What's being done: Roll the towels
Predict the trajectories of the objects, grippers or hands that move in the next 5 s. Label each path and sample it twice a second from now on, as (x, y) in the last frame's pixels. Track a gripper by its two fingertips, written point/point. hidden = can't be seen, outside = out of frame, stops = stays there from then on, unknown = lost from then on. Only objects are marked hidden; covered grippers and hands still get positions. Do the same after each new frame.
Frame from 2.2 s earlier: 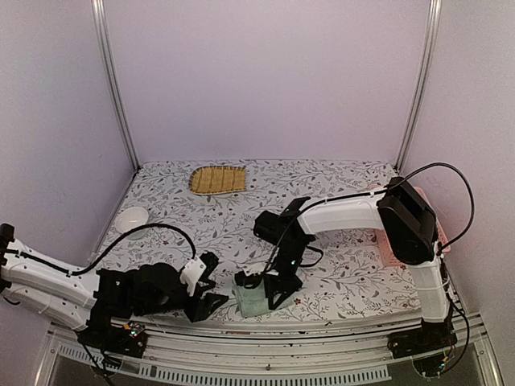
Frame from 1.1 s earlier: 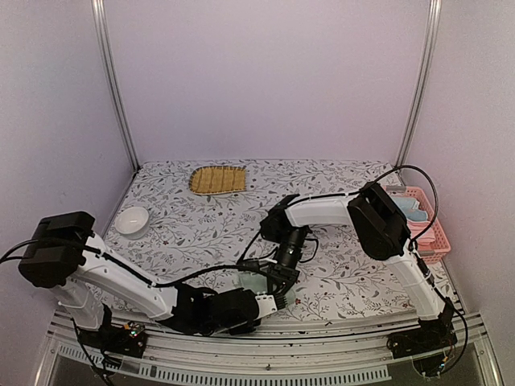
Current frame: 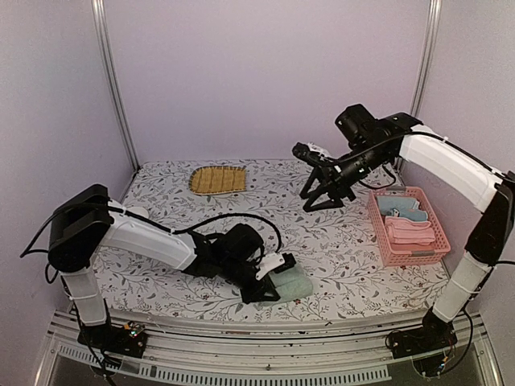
robot's left gripper: (275, 294)/(277, 298) (272, 291)/(274, 293) (272, 291)/(273, 292) (258, 286)/(264, 291) (245, 282)/(254, 297) (268, 275)/(274, 295) (273, 281)/(275, 295) (276, 288)/(278, 298) (279, 287)/(282, 293) (280, 286)/(283, 290) (278, 287)/(281, 289)
robot's right gripper: (304, 211)/(300, 199) (309, 277)/(304, 262) (291, 297)/(286, 280) (284, 296)/(282, 291) (283, 288)/(282, 285) (285, 288)/(284, 287) (286, 289)/(285, 287) (292, 276)/(290, 270) (309, 194)/(308, 181) (306, 261)/(303, 246) (300, 292)/(295, 274)

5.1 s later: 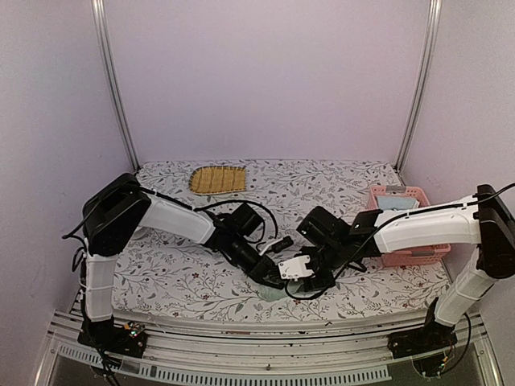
light green towel: (286, 285) (284, 286) (282, 286) (281, 284) (279, 282) (278, 280) (273, 273) (267, 267) (266, 265) (267, 265) (273, 272)
robot's left gripper: (278, 287)/(281, 289) (275, 286)/(277, 287) (271, 285)/(273, 285) (269, 285)/(271, 285) (269, 285)/(271, 284) (268, 285)/(270, 284) (263, 282)/(266, 280) (246, 267)/(253, 266) (246, 266)/(248, 265) (250, 266)/(252, 265) (243, 260)/(251, 258)
robot's right gripper: (298, 292)/(293, 275) (288, 293)/(284, 275) (281, 296)/(276, 278) (280, 294)/(275, 274) (284, 294)/(279, 272) (285, 300)/(279, 280) (278, 295)/(273, 277) (263, 281)/(261, 268) (262, 279)/(258, 261) (262, 273)/(259, 259) (266, 268)/(264, 263)

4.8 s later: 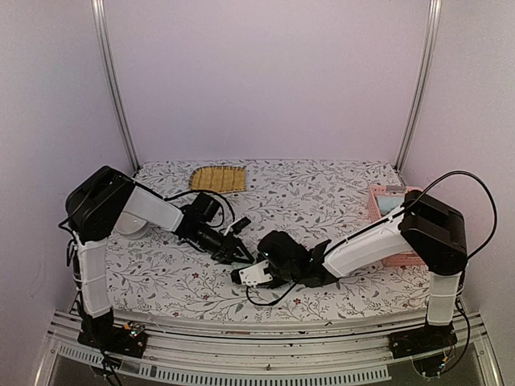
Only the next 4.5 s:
light green towel: (268, 266) (280, 281) (325, 245) (385, 216) (418, 236) (413, 244) stops
robot's left gripper: (248, 264)/(253, 262) (234, 232)/(245, 234) (233, 205)/(244, 209) (232, 214)/(242, 218) (233, 214)/(243, 218) (233, 215)/(243, 219) (233, 216)/(243, 220) (234, 217)/(244, 220) (234, 217)/(244, 220) (227, 214)/(239, 219)
robot's right gripper: (261, 264)/(260, 260) (279, 278)/(278, 273) (322, 244)/(321, 239) (394, 213)/(394, 208) (419, 237)/(419, 233) (413, 245)/(413, 241) (414, 248)/(413, 238) (419, 250)/(418, 235) (427, 249)/(426, 232) (420, 192)/(424, 172)

